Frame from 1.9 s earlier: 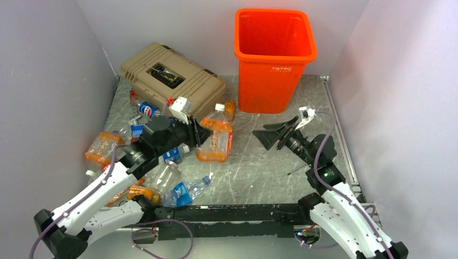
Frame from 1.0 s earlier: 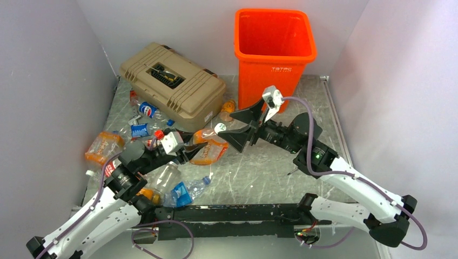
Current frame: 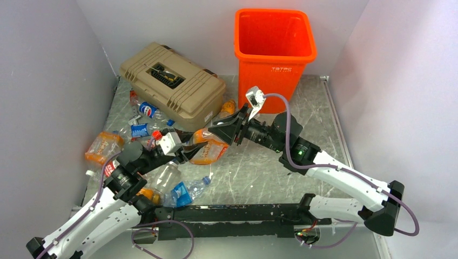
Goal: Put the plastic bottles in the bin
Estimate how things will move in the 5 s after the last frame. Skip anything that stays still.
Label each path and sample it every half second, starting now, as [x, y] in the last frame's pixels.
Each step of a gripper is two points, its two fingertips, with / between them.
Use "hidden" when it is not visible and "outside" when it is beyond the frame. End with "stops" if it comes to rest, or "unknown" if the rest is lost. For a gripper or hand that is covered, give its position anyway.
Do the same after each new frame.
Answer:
large orange-label bottle: [210, 145] [235, 120] [267, 68] [286, 22] [279, 34] hidden hidden hidden hidden hidden hidden
robot's left gripper: [203, 133]/[207, 141] [195, 123]/[209, 146] [174, 114]/[195, 128] [170, 113]/[193, 125] [169, 114]/[191, 124] [169, 114]/[191, 124] [170, 114]/[192, 124] [170, 114]/[192, 124] [174, 116]/[196, 125] [179, 131]/[200, 135] [159, 162]/[180, 153]
robot's right gripper: [209, 127]/[213, 122] [224, 119]/[230, 114] [284, 44]/[295, 45] [291, 3]/[301, 6] [281, 12]/[289, 14] [267, 16]/[289, 21] [245, 15]/[273, 16] [225, 88]/[247, 80] [235, 130]/[254, 130] [242, 143]/[261, 141] [242, 149]/[261, 146]

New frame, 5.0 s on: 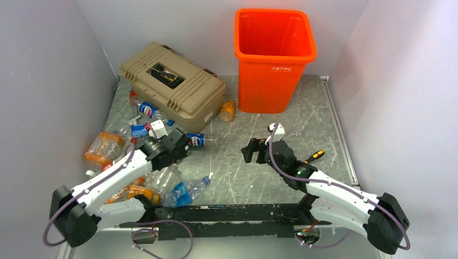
clear jar with silver lid: [166, 177] [166, 177] [167, 177] hidden hidden [208, 141] [204, 144] [204, 143] [204, 143] [204, 142] [208, 136]
crushed blue-label bottle: [187, 192] [187, 192] [188, 194] [193, 194] [198, 195] stops
robot's left gripper: [157, 163]/[178, 154] [155, 172]/[177, 167] [163, 174]/[185, 173] [172, 175]/[189, 175] [180, 138]/[197, 140] [209, 131]/[216, 149] [208, 135]/[214, 154] [208, 134]/[214, 154] [210, 134]/[215, 153] [209, 134]/[215, 153] [206, 130]/[215, 153]
robot's right gripper: [242, 149]/[260, 146] [242, 149]/[261, 146] [244, 150]/[262, 148] [244, 152]/[262, 150] [243, 141]/[262, 138] [243, 135]/[259, 126] [236, 139]/[246, 126] [222, 136]/[233, 121] [207, 142]/[220, 126] [202, 140]/[212, 129] [205, 139]/[214, 129]

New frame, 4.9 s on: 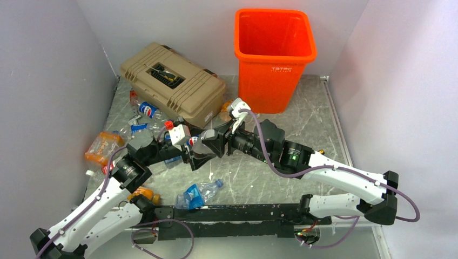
clear jar with silver lid: [204, 142] [242, 88] [288, 19] hidden hidden hidden hidden hidden hidden hidden hidden
robot's left gripper: [207, 131]/[216, 153] [195, 122]/[209, 143] [185, 116]/[203, 133] [179, 115]/[199, 129] [181, 115]/[200, 129] [183, 116]/[202, 128] [177, 116]/[198, 125] [197, 125]/[212, 142] [208, 150]/[218, 167] [205, 170]/[216, 186] [206, 177]/[217, 192]
robot's right gripper: [204, 139]/[213, 129] [235, 94]/[250, 88] outside/[302, 3] [269, 25]/[282, 27] [253, 22]/[277, 26] [232, 93]/[254, 89] [230, 141]/[250, 138] [241, 140]/[261, 137] [248, 141]/[268, 140] [253, 140]/[273, 141] [252, 142]/[273, 143]

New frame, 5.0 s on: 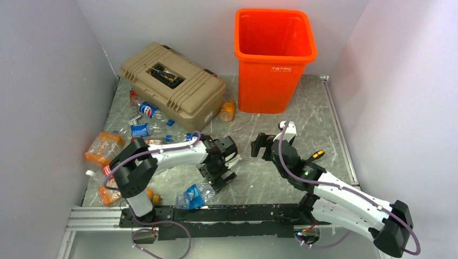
crushed blue-label bottle: [198, 195] [195, 192] [205, 164] [208, 138] [211, 133] [216, 135] [230, 131] [244, 128] [262, 110] [268, 83] [265, 36]
robot's left gripper: [205, 177]/[217, 193] [207, 180]/[213, 188] [218, 145]/[224, 153] [210, 124]/[216, 133] [206, 111]/[213, 119] [213, 116]/[218, 123] [213, 116]/[219, 123] [163, 101]/[187, 113] [166, 119]/[189, 127] stops
robot's right gripper: [252, 142]/[273, 143] [257, 138]/[278, 139] [258, 136]/[278, 135] [236, 147]/[250, 135] [225, 148]/[236, 128] [208, 138]/[224, 121] [216, 131]/[217, 130] [245, 126]/[246, 124] [266, 105]/[268, 105] [274, 73]/[277, 72] [269, 31]/[271, 31]

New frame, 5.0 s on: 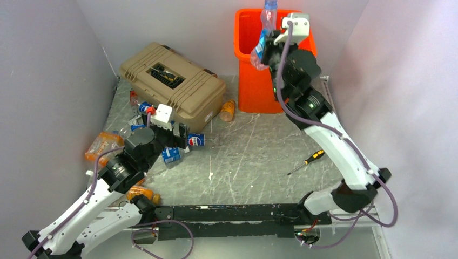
crushed blue-label bottle: [264, 36] [283, 34] [278, 45] hidden hidden hidden hidden hidden hidden hidden hidden
robot's left gripper: [166, 119]/[189, 127] [166, 119]/[188, 128] [165, 119]/[188, 127] [166, 119]/[189, 128] [167, 120]/[190, 128] [163, 136]/[186, 139] [156, 164]/[178, 158] [158, 160]/[175, 146] [161, 162]/[170, 144] [162, 163]/[165, 144] [166, 166]/[168, 151]
robot's right gripper: [268, 34]/[271, 34] [293, 21]/[295, 22] [277, 24]/[298, 30] [259, 14]/[286, 17] [235, 115]/[258, 110] [236, 152]/[255, 145] [233, 153]/[251, 146] [235, 154]/[253, 147] [235, 154]/[253, 147] stops

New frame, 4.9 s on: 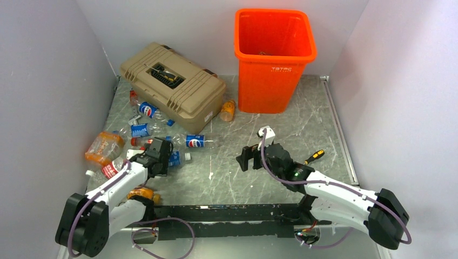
blue-label bottle with white cap: [165, 160] [164, 158] [166, 107] [181, 115] [188, 120] [190, 120] [192, 120] [192, 119] [194, 116] [218, 107] [253, 86]
robot's left gripper: [165, 167]/[167, 150] [165, 159]/[167, 152] [167, 110]/[176, 108] [188, 115]/[196, 120] [188, 119]/[196, 125] [192, 119]/[199, 126] [196, 121]/[202, 129] [195, 120]/[201, 128] [191, 117]/[203, 133] [186, 116]/[200, 132] [176, 113]/[194, 127]
robot's right gripper: [237, 157]/[254, 150] [236, 158]/[254, 151] [231, 154]/[248, 146] [224, 154]/[239, 145] [221, 155]/[235, 145] [212, 155]/[223, 141] [194, 151]/[204, 138] [192, 146]/[197, 140] [194, 145]/[199, 139] [207, 140]/[212, 134] [249, 114]/[258, 111]

